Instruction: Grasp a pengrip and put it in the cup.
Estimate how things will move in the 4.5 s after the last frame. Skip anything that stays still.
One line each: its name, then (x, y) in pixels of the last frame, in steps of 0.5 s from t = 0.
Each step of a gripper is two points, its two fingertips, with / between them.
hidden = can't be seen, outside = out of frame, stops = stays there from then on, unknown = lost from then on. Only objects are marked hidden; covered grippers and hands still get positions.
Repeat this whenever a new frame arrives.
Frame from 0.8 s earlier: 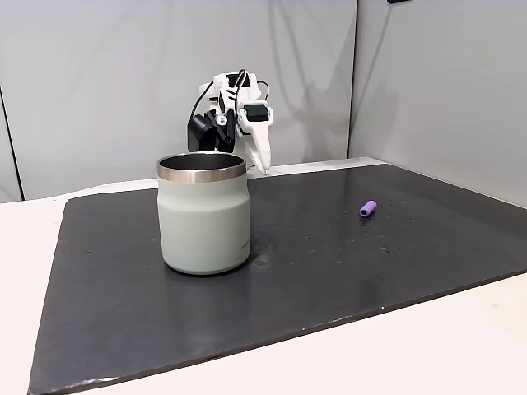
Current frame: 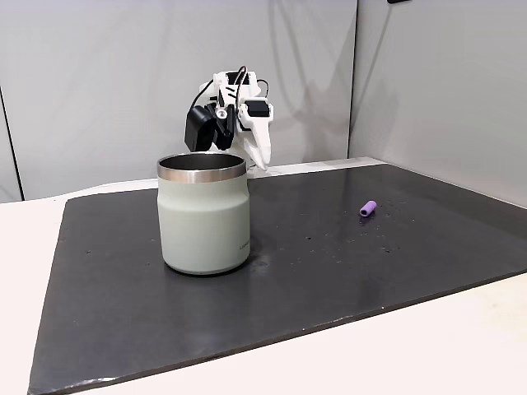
purple pen grip: (368, 208) (368, 208) (368, 208) (368, 208) (368, 208) (368, 208) (366, 196) (323, 134) (238, 97) (211, 121)
white robot gripper: (265, 170)/(268, 164) (295, 160)/(301, 155) (323, 157)/(334, 153) (340, 182)/(365, 181) (350, 202)/(378, 206) (353, 211)/(376, 216) (356, 198)/(369, 201) (314, 138)/(322, 136) (229, 101)/(231, 96) (203, 124)/(204, 120)

